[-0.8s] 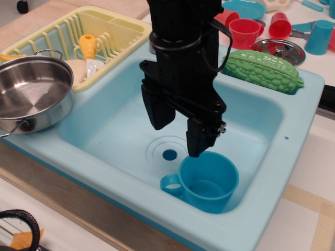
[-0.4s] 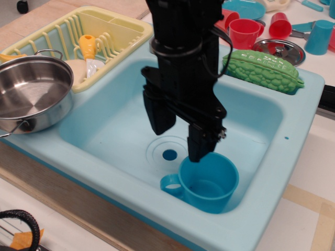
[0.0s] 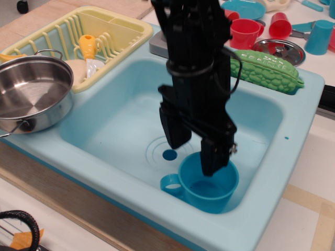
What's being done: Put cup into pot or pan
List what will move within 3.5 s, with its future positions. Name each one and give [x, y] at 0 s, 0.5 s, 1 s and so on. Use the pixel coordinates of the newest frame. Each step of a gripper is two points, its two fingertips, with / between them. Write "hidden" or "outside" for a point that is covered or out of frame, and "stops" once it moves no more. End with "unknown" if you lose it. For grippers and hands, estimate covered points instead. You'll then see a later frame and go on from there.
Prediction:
blue cup with handle: [204, 183] [201, 181] [188, 163] [151, 123] [97, 76] [47, 46] [27, 49] [16, 50]
black robot gripper: [180, 145]/[211, 173] [179, 160]/[197, 176] [167, 155]/[178, 162] [129, 118]/[140, 123] [72, 75]/[85, 78] [20, 47]/[35, 50] [1, 50]/[16, 52] [0, 52]/[6, 54]

